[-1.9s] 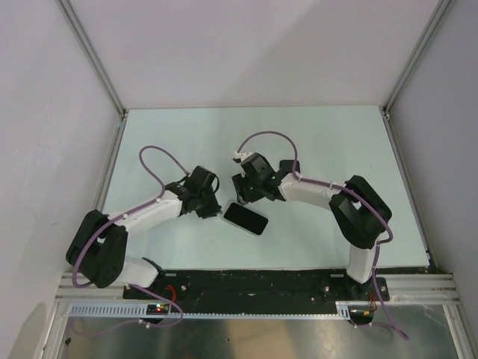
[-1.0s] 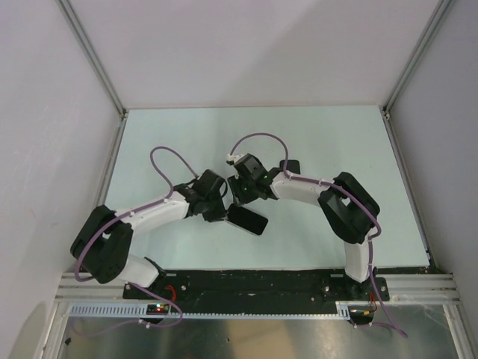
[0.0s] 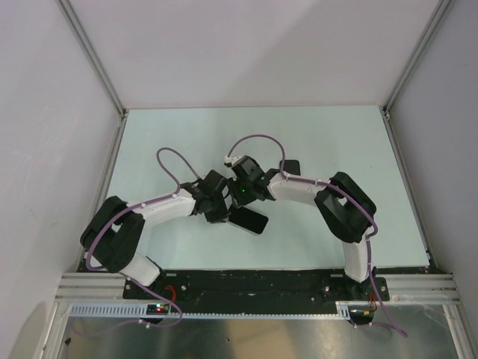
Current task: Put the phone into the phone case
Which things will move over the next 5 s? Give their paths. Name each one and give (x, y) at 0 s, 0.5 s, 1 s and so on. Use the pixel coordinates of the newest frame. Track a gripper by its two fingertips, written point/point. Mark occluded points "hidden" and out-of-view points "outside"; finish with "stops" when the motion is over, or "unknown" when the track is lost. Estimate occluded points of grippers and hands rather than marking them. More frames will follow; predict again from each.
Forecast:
robot's left gripper: (226, 220)/(227, 220) (226, 214)/(227, 214) (218, 193)/(220, 192) (220, 197)/(222, 196) (221, 205)/(222, 205) (223, 207)/(224, 207) (223, 207)/(224, 207) (224, 207)/(225, 207) (227, 208)/(227, 207) (226, 213)/(227, 212) (229, 219)/(229, 218)
robot's right gripper: (234, 204)/(241, 201) (234, 203)/(239, 200) (238, 191)/(243, 189) (267, 217)/(273, 216) (264, 223)/(269, 223) (264, 224)/(269, 224) (263, 224)/(268, 224) (263, 225)/(267, 225) (261, 223)/(271, 223) (264, 225)/(275, 225) (266, 227)/(277, 228)

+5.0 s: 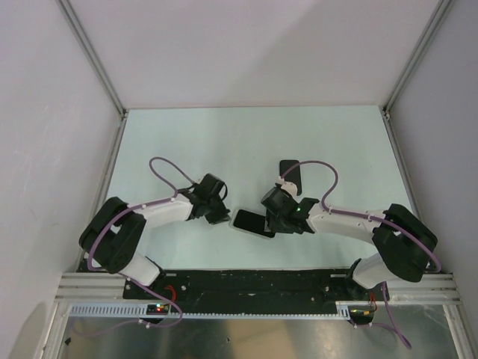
robot's left gripper: (229, 219)/(229, 218) (230, 219)/(230, 219) (230, 220)/(230, 219) (230, 220)/(231, 219) (231, 221)/(232, 220) (229, 218)/(229, 218) (232, 206)/(237, 205) (230, 212)/(236, 211) (229, 212)/(237, 211) (232, 211)/(240, 209) (234, 212)/(240, 211)
robot's right gripper: (266, 227)/(278, 228) (267, 227)/(279, 228) (263, 227)/(276, 227) (263, 227)/(276, 227) (264, 218)/(279, 219) (273, 218)/(284, 219) (272, 219)/(281, 220) stops

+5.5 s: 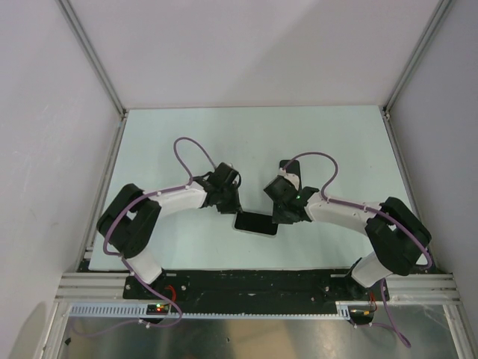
robot's left gripper: (237, 212)/(241, 211) (237, 212)/(242, 211) (237, 212)/(242, 211) (235, 213)/(241, 211) (229, 218)/(236, 217) (233, 219)/(238, 218) stops
robot's right gripper: (275, 220)/(279, 220) (278, 221)/(278, 221) (278, 221)/(278, 221) (276, 213)/(281, 213) (277, 227)/(280, 228) (276, 230)/(279, 230) (276, 230)/(277, 231) stops

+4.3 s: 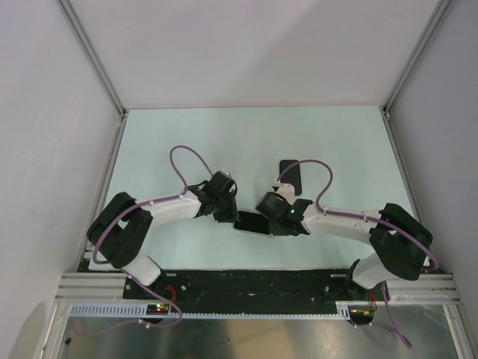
robot's left gripper: (236, 221)/(240, 220) (236, 221)/(240, 220) (235, 220)/(240, 219) (234, 214)/(241, 212) (238, 232)/(242, 231) (242, 236)/(244, 236) (235, 218)/(238, 218) (233, 220)/(235, 220) (237, 229)/(240, 229) (239, 232)/(242, 232) (240, 234)/(242, 233)
robot's right gripper: (276, 232)/(276, 232) (276, 233)/(276, 233) (275, 231)/(277, 231) (279, 213)/(282, 214) (275, 208)/(278, 209) (272, 210)/(274, 210) (270, 233)/(271, 233) (271, 233)/(275, 233) (268, 239)/(272, 239) (266, 240)/(268, 239) (263, 239)/(264, 239)

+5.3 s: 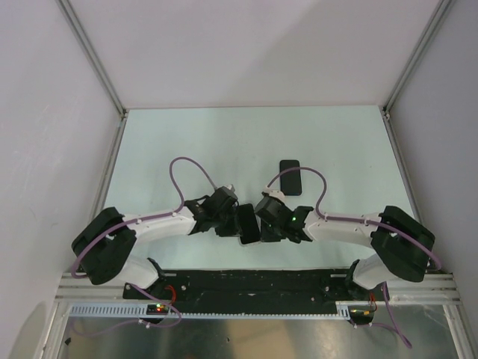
black phone: (248, 224) (247, 224) (247, 224) (246, 224) (246, 224) (246, 224) (246, 224) (246, 223) (253, 205) (257, 183) (259, 177)
clear phone case: (248, 224) (247, 224) (247, 224) (246, 224) (246, 224) (246, 224) (246, 224) (246, 223) (253, 205) (257, 183) (259, 177)
robot's left gripper: (240, 234)/(242, 234) (238, 235)/(240, 235) (234, 239)/(237, 239) (234, 239)/(237, 239) (231, 231)/(234, 230) (198, 209)/(218, 197) (191, 208)/(211, 197) stops
robot's right gripper: (261, 239)/(262, 239) (261, 239)/(262, 239) (262, 240)/(262, 240) (240, 234)/(241, 234) (256, 226)/(266, 225) (244, 231)/(268, 224) (236, 235)/(259, 226) (236, 235)/(258, 227) (245, 215)/(266, 211) (248, 186)/(267, 184) (250, 183)/(270, 181)

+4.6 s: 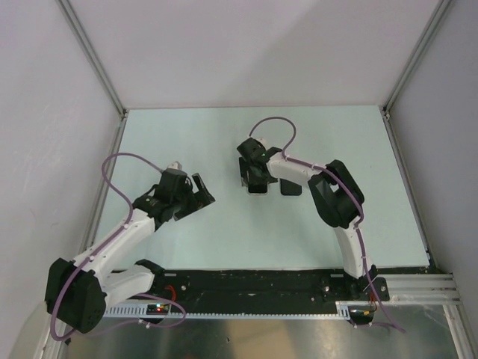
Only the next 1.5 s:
robot's left gripper: (191, 210)/(212, 199) (192, 208)/(213, 197) (192, 198)/(214, 188) (186, 187)/(209, 179)
robot's right gripper: (250, 184)/(269, 181) (250, 184)/(272, 181) (255, 168)/(280, 166) (275, 177)/(300, 178)

